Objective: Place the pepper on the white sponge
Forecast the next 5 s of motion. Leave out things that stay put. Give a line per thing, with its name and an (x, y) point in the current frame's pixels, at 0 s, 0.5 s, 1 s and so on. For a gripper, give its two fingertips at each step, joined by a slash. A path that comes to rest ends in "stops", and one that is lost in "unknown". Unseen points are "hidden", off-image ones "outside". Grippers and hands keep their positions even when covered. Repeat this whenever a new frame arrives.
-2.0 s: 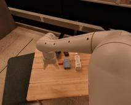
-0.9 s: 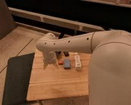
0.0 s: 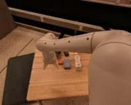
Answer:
robot's right gripper: (46, 69)/(58, 68) (45, 67)/(58, 65) (46, 64)/(57, 58) (52, 65)/(59, 56) (54, 64)/(59, 55) (57, 61)/(60, 51) (60, 62)/(62, 52) (61, 61)/(62, 53) (59, 63)/(60, 54) (59, 61)/(60, 52) (57, 60)/(57, 50)

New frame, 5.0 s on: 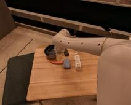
red chili pepper: (57, 63) (57, 63) (57, 63) (57, 63) (57, 63) (57, 63) (57, 63) (56, 64) (56, 63) (55, 61) (60, 59)
robot's right gripper: (57, 60)/(57, 50) (57, 64)/(57, 54) (54, 67)/(54, 57) (55, 69)/(54, 60) (55, 69)/(56, 60) (55, 69)/(55, 61) (56, 69)/(56, 62) (56, 65)/(55, 63) (54, 63)/(54, 62) (54, 62)/(54, 61) (59, 59)/(59, 58)

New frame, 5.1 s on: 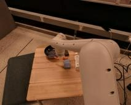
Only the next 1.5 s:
red chili pepper: (62, 58) (65, 59) (67, 60) (68, 61)
robot's right gripper: (60, 59)/(60, 58) (64, 60)/(64, 59) (66, 61)/(67, 61) (66, 64)/(67, 59)

